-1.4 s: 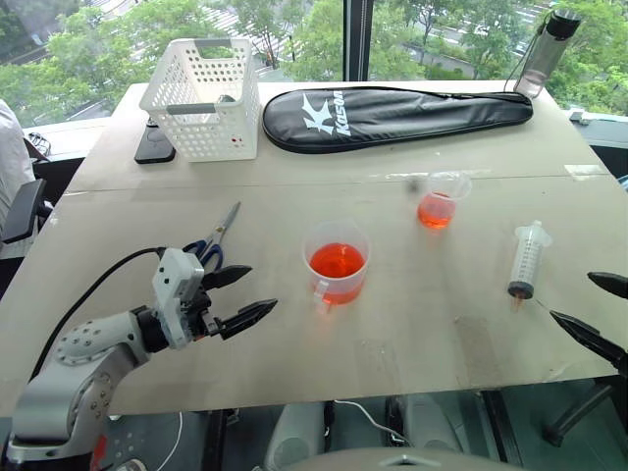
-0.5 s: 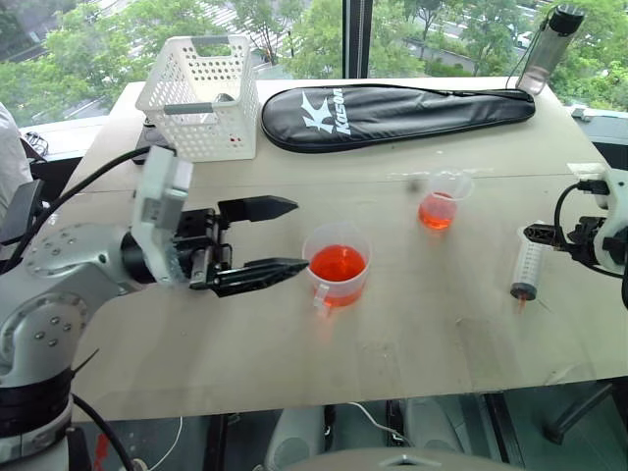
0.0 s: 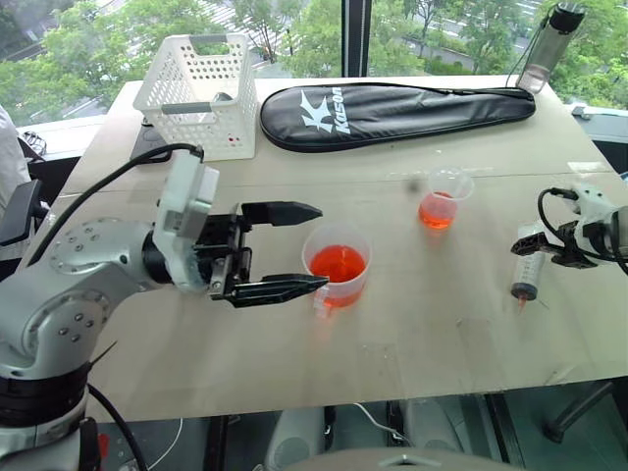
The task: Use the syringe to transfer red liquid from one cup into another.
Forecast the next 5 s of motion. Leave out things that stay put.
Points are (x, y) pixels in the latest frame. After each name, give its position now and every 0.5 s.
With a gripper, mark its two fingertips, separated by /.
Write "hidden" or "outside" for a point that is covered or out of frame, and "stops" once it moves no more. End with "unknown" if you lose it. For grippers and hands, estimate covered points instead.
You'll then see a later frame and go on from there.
large clear plastic syringe: (528, 262) (530, 267) (531, 271) (489, 218) (390, 159) (337, 179) (329, 219) (326, 229) (324, 228) (325, 225) (328, 219)
left gripper: (323, 213)/(330, 280) (327, 212)/(337, 278) (332, 211)/(344, 276) (315, 166)/(339, 210) (280, 120)/(314, 144) (263, 110)/(301, 134) (284, 117)/(315, 159) (289, 126)/(312, 178) (294, 138)/(313, 190) (309, 150)/(323, 191) (326, 163)/(332, 177)
right gripper: (521, 240)/(510, 250) (522, 247)/(511, 256) (523, 253)/(513, 262) (488, 206)/(470, 223) (393, 150)/(370, 175) (340, 170)/(319, 194) (331, 208)/(315, 231) (328, 218)/(312, 241) (325, 217)/(310, 240) (326, 215)/(311, 238) (329, 208)/(314, 231)

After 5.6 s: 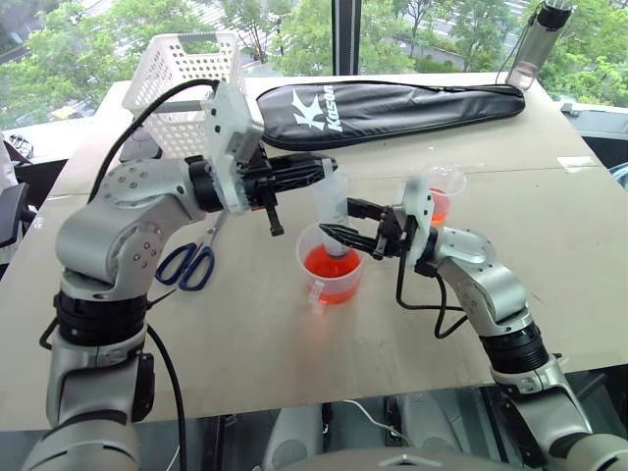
large clear plastic syringe: (332, 212) (333, 209) (335, 203) (338, 195) (341, 188) (346, 181) (351, 176) (352, 176) (370, 158) (464, 90) (453, 112)
left gripper: (333, 158)/(337, 166) (334, 151)/(338, 160) (315, 153)/(325, 169) (292, 154)/(310, 181) (283, 157)/(306, 186) (284, 163)/(308, 192) (286, 166)/(310, 196) (286, 164)/(312, 195) (282, 156)/(311, 184) (292, 105)/(330, 127) (353, 88)/(378, 105)
right gripper: (334, 203)/(319, 226) (334, 203)/(320, 226) (337, 199)/(321, 220) (341, 193)/(323, 212) (344, 187)/(324, 204) (349, 181)/(328, 197) (354, 177)/(333, 191) (355, 177)/(334, 191) (374, 160)/(350, 173) (469, 88)/(441, 99) (459, 108)/(433, 119)

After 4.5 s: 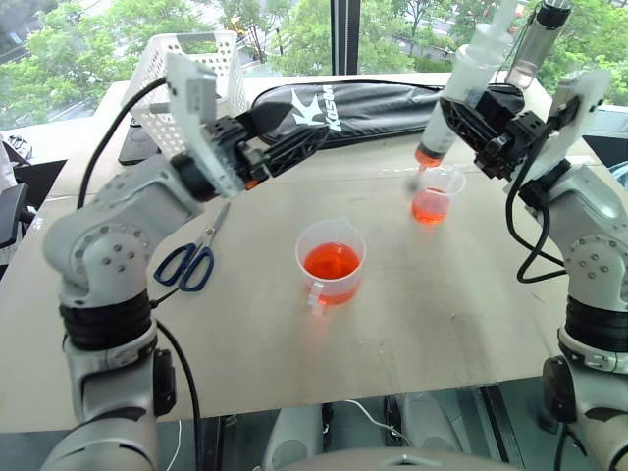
large clear plastic syringe: (464, 90) (453, 112) (443, 133) (438, 137) (442, 136) (451, 129) (455, 132) (456, 132) (457, 131) (456, 131) (451, 141)
left gripper: (292, 105)/(330, 127) (353, 88)/(378, 105) (413, 72)/(427, 84) (431, 72)/(443, 86) (439, 66)/(450, 82) (448, 61)/(459, 81) (464, 63)/(470, 83) (466, 70)/(468, 80) (467, 69)/(469, 79) (466, 71)/(468, 81) (460, 85)/(463, 95)
right gripper: (469, 88)/(441, 99) (459, 108)/(433, 119) (448, 129)/(425, 139) (443, 137)/(420, 149) (447, 135)/(424, 148) (455, 128)/(432, 141) (459, 131)/(437, 144) (459, 131)/(437, 146) (460, 130)/(438, 144) (459, 130)/(437, 143) (455, 136)/(433, 149)

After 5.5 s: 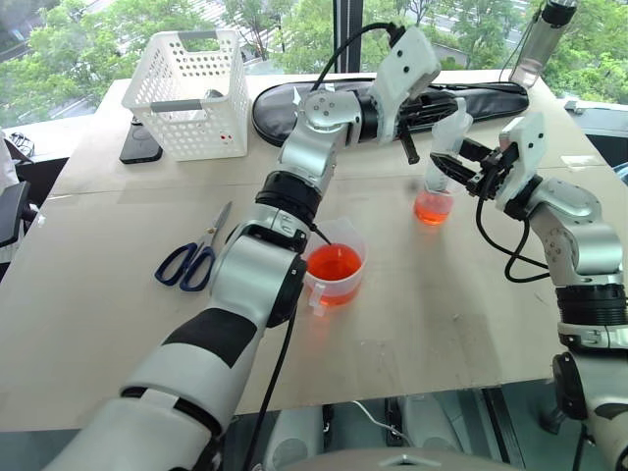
large clear plastic syringe: (446, 149) (454, 133) (462, 116) (464, 113) (461, 117) (457, 121) (437, 106) (363, 69) (287, 92) (275, 188) (267, 265)
left gripper: (455, 96)/(458, 106) (448, 102)/(460, 119) (441, 108)/(462, 133) (451, 103)/(472, 132) (459, 99)/(475, 122) (464, 97)/(477, 116) (445, 82)/(457, 95) (361, 37)/(372, 39) (278, 46)/(289, 50) (280, 150)/(289, 156) (282, 234)/(290, 242)
right gripper: (451, 141)/(430, 154) (459, 126)/(436, 139) (466, 111)/(442, 125) (469, 109)/(445, 122) (467, 113)/(442, 127) (465, 117)/(440, 132) (485, 96)/(441, 131) (493, 98)/(453, 140) (482, 141)/(454, 200) (474, 187)/(457, 260) (463, 222)/(455, 309)

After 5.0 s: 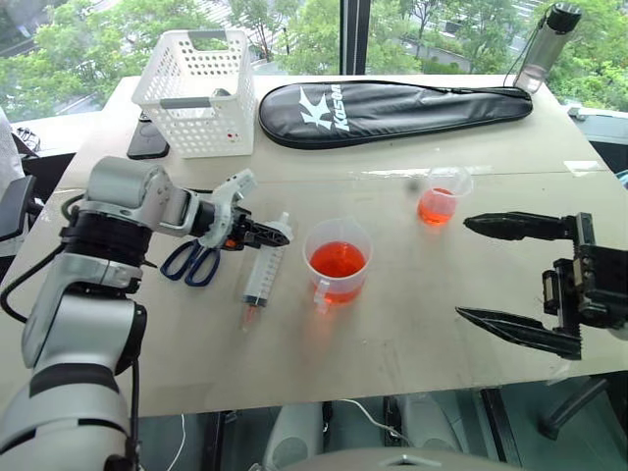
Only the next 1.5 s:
large clear plastic syringe: (267, 265) (252, 261) stops
left gripper: (282, 234)/(290, 242) (271, 218)/(285, 227) (238, 186)/(271, 195) (234, 214)/(271, 234)
right gripper: (463, 222)/(455, 309) (469, 217)/(457, 305) (497, 222)/(489, 301) (551, 231)/(536, 282)

